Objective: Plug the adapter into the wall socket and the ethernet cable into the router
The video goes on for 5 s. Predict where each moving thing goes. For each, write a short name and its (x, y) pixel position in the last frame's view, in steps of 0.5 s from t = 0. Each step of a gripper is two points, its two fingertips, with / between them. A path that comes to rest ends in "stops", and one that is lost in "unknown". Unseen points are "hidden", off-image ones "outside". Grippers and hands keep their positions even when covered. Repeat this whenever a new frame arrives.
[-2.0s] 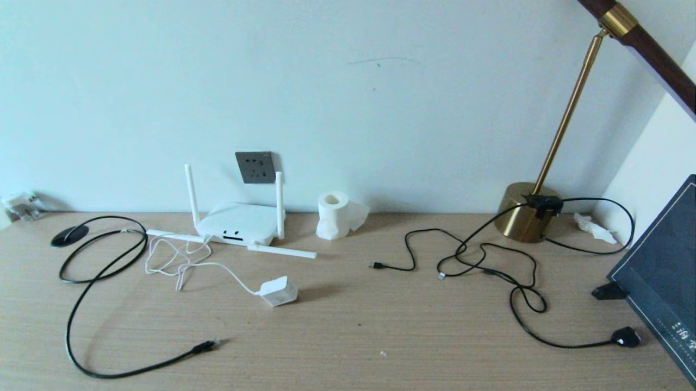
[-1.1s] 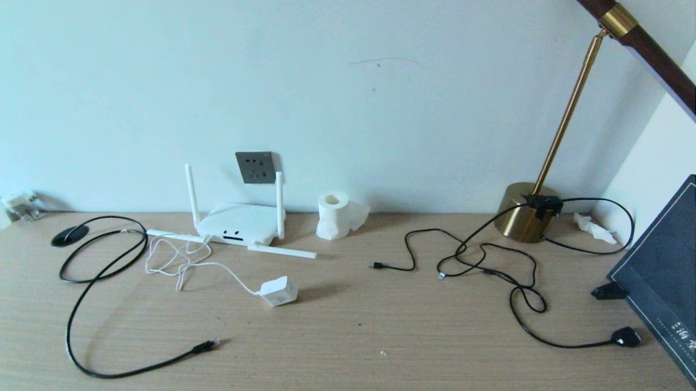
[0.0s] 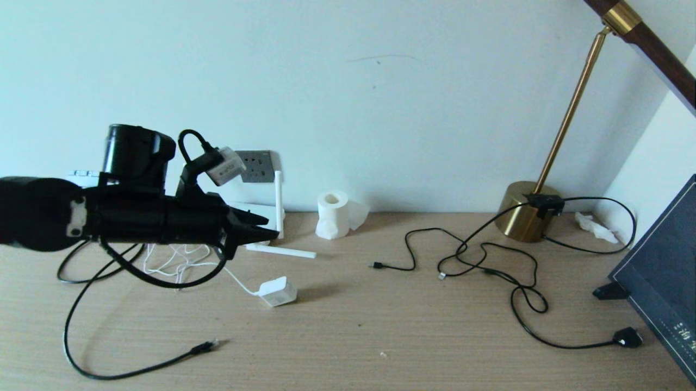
white power adapter: (278, 291) (278, 291) (278, 291) (278, 291) (278, 291) (278, 291) (277, 289) (273, 283) (243, 233) (227, 200) (228, 190)
robot's left gripper: (265, 220)/(275, 231) (272, 240)/(277, 276) (268, 252)/(265, 299) (278, 251)/(275, 297) (289, 261)/(285, 307) (289, 264)/(285, 310) (288, 274)/(286, 299) (282, 278)/(282, 290) (261, 211)/(266, 216) (221, 196)/(231, 194) (198, 157)/(212, 156)

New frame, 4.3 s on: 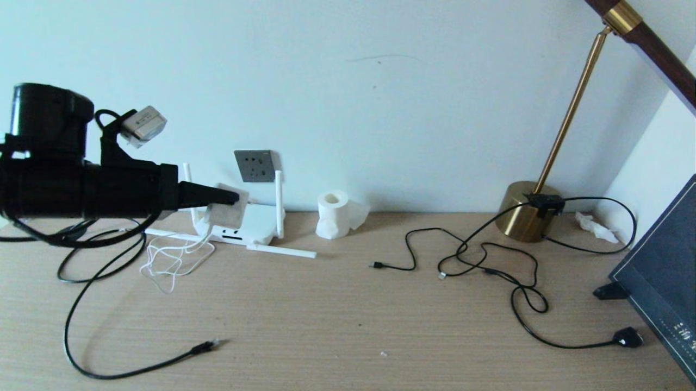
white power adapter: (226, 205) (227, 195) (228, 185) (230, 175) (235, 170) (239, 166) (241, 168) (241, 171) (242, 172) (242, 174) (249, 172)
robot's left gripper: (230, 198)/(237, 195) (201, 170)/(214, 168) (206, 162)/(219, 161) (224, 170)/(235, 170) (233, 163)/(244, 162) (237, 161)/(248, 161) (239, 164)/(250, 164) (241, 167)/(251, 167) (242, 172)/(252, 172) (242, 171)/(252, 171) (247, 168)/(258, 168)

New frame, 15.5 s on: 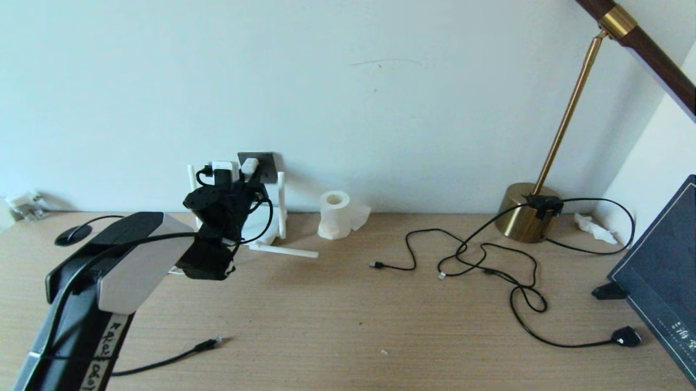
robot's left gripper: (249, 172)/(259, 172) (250, 171)/(260, 171) (251, 172)/(261, 173) (254, 173)/(264, 174) (255, 175)/(265, 176) (252, 174)/(268, 175) (245, 171)/(273, 173) (241, 169)/(273, 171) (239, 170)/(274, 172) (235, 168)/(274, 170) (233, 167)/(273, 169)

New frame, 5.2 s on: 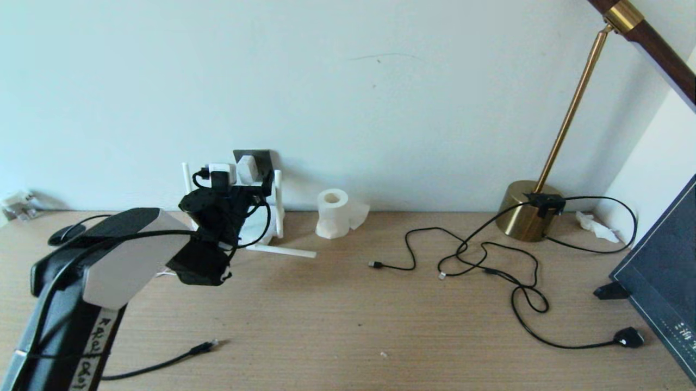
black ethernet cable: (115, 298) (115, 298) (115, 298) (115, 298) (115, 298) (115, 298) (115, 298) (115, 298) (115, 296) (116, 291) (122, 276)
robot's left gripper: (231, 169)/(272, 171) (225, 185)/(267, 191) (193, 197)/(241, 207) (175, 279)/(215, 316) (185, 303)/(197, 363) (168, 321)/(161, 389) (183, 321)/(177, 382) (196, 322)/(188, 381) (195, 334)/(190, 373) (192, 354)/(192, 357) (201, 305)/(201, 308)

